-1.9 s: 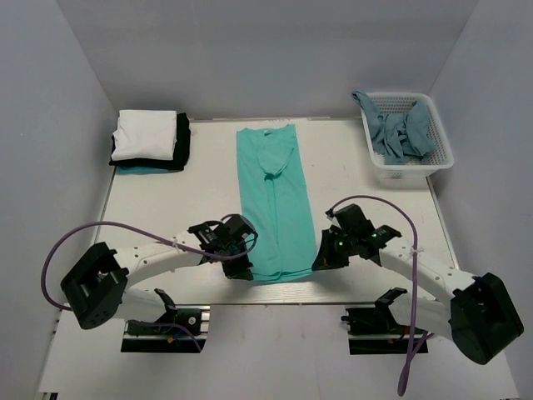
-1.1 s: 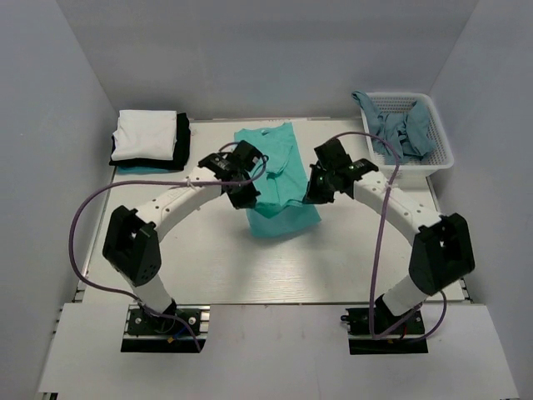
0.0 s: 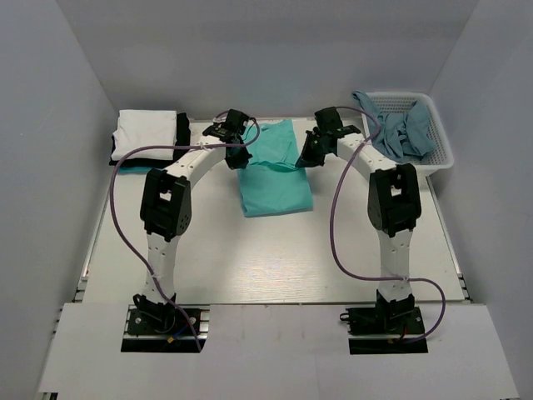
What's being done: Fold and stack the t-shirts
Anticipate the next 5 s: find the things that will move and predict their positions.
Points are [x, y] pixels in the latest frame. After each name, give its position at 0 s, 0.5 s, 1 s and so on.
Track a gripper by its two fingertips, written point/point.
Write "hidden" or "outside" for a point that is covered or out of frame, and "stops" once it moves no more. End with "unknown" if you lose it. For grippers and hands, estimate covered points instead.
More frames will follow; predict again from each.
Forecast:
turquoise t-shirt: [273, 171] [272, 170] [272, 170] [272, 170] [275, 175] [283, 189] [287, 197] [288, 197] [285, 201] [279, 203] [275, 194]
robot's left gripper: [243, 166]/[243, 166] [227, 167]/[250, 157] [236, 222]/[253, 215] [247, 218]/[248, 218] [242, 226]/[242, 226] [240, 241]/[258, 236] [250, 243]/[255, 242] [242, 235]/[253, 234] [256, 235]/[256, 235] [249, 236]/[249, 236] [242, 194]/[242, 194]
robot's right gripper: [297, 165]/[298, 165] [293, 159]/[312, 167] [305, 204]/[322, 210] [307, 206]/[310, 208] [309, 215]/[309, 215] [317, 240]/[317, 240] [315, 239]/[315, 239] [315, 242]/[315, 242] [315, 244]/[315, 244] [321, 236]/[321, 236] [314, 184]/[314, 184]

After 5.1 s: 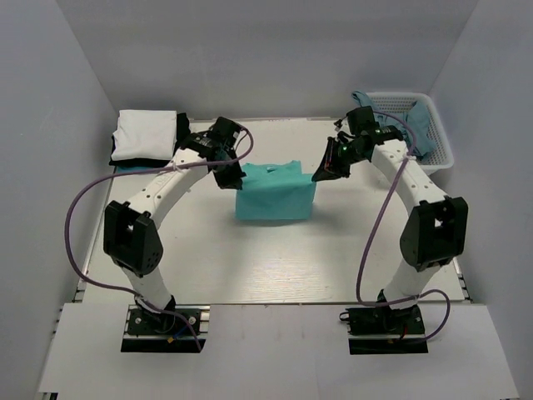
turquoise t-shirt: [274, 193] [274, 179] [277, 168] [277, 168] [271, 191] [265, 223] [263, 234] [260, 234] [253, 233] [254, 238] [253, 238]
robot's left gripper: [240, 187]/[240, 187] [243, 159]/[243, 159] [245, 140]/[264, 130] [255, 149]/[274, 141] [248, 194]/[268, 185] [232, 214]/[255, 206] [220, 216]/[239, 209] [230, 216]/[233, 215] [231, 218]/[231, 218] [226, 218]/[229, 217] [216, 207]/[241, 201]
robot's right gripper: [313, 179]/[313, 179] [308, 167]/[308, 167] [305, 133]/[319, 144] [286, 141]/[303, 147] [283, 183]/[299, 190] [284, 217]/[304, 220] [288, 230]/[305, 230] [293, 237]/[293, 237] [273, 225]/[273, 225] [287, 245]/[287, 245] [276, 229]/[290, 230]

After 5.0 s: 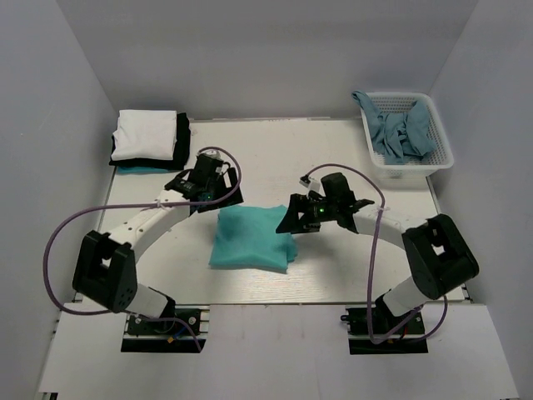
turquoise t-shirt: [253, 238] [255, 238] [262, 235] [245, 204] [204, 147] [173, 109] [156, 120] [150, 128] [146, 133] stops
robot's left gripper: [216, 206]/[241, 200] [212, 240]/[238, 237] [239, 226]/[242, 226] [237, 188]/[237, 188] [196, 137]/[196, 137] [155, 91]/[155, 91] [132, 104]/[132, 104] [106, 115]/[133, 110] [139, 114]/[163, 111] [176, 148]/[192, 145] [165, 127]/[186, 122]
robot's right gripper: [277, 230]/[290, 231] [281, 227]/[297, 227] [284, 224]/[301, 225] [294, 222]/[313, 223] [312, 211]/[336, 214] [310, 196]/[334, 200] [305, 187]/[330, 191] [302, 186]/[327, 189] [299, 186]/[323, 189] stops

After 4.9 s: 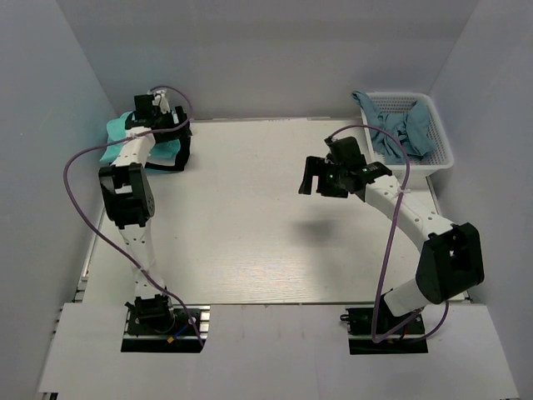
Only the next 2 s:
robot's left gripper: [170, 138]/[191, 133] [146, 108]/[149, 107] [156, 144]/[156, 144] [150, 139]/[159, 128] [144, 128]/[167, 120]

